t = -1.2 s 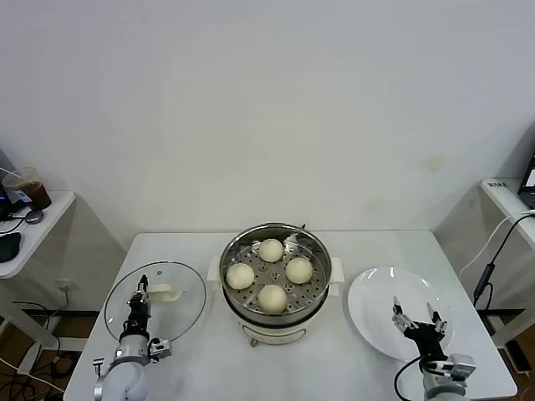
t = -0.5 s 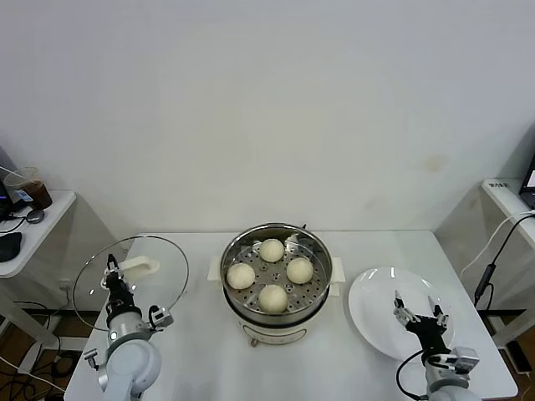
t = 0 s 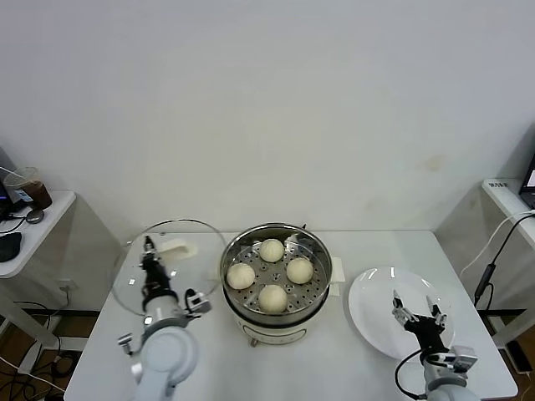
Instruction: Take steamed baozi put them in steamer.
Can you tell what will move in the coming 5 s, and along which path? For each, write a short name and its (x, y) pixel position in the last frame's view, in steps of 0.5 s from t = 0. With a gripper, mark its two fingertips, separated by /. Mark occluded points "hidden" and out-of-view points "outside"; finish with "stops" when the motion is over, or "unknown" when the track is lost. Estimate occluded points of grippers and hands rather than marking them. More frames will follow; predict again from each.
glass lid with white handle: (170, 268) (241, 257) (280, 257) (285, 264) (279, 267) stops
robot's left gripper: (142, 234)/(144, 237) (217, 222)/(219, 225) (268, 220)/(269, 223) (277, 228)/(277, 231) (270, 230)/(271, 233) (267, 232)/(267, 235) (266, 233)/(267, 236) (266, 232)/(268, 243) (270, 236)/(276, 261) (237, 226)/(253, 252) (171, 245)/(207, 262)
robot's right gripper: (423, 294)/(392, 288) (425, 298)/(394, 292) (426, 299)/(395, 292) (427, 299)/(395, 292) (424, 300)/(393, 293) (421, 301)/(390, 294) (420, 301)/(389, 295) (419, 302)/(388, 296) (420, 302)/(389, 296) (415, 301)/(384, 296) (403, 300)/(370, 300)

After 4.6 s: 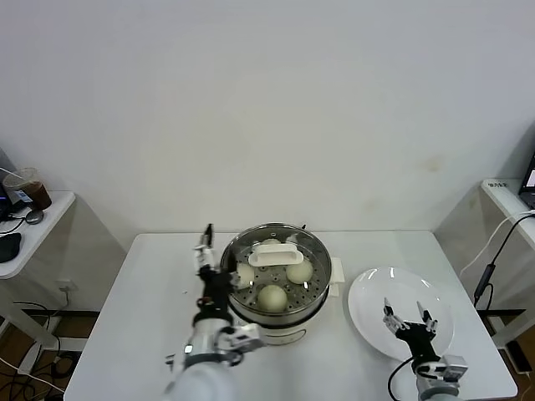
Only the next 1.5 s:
robot's left gripper: (221, 224)/(241, 248) (164, 257)/(203, 270) (156, 302)/(195, 309) (151, 319)/(190, 325)
robot's right gripper: (414, 300)/(383, 296) (400, 303)/(367, 303) (391, 313)/(358, 315) (398, 316)/(364, 320)

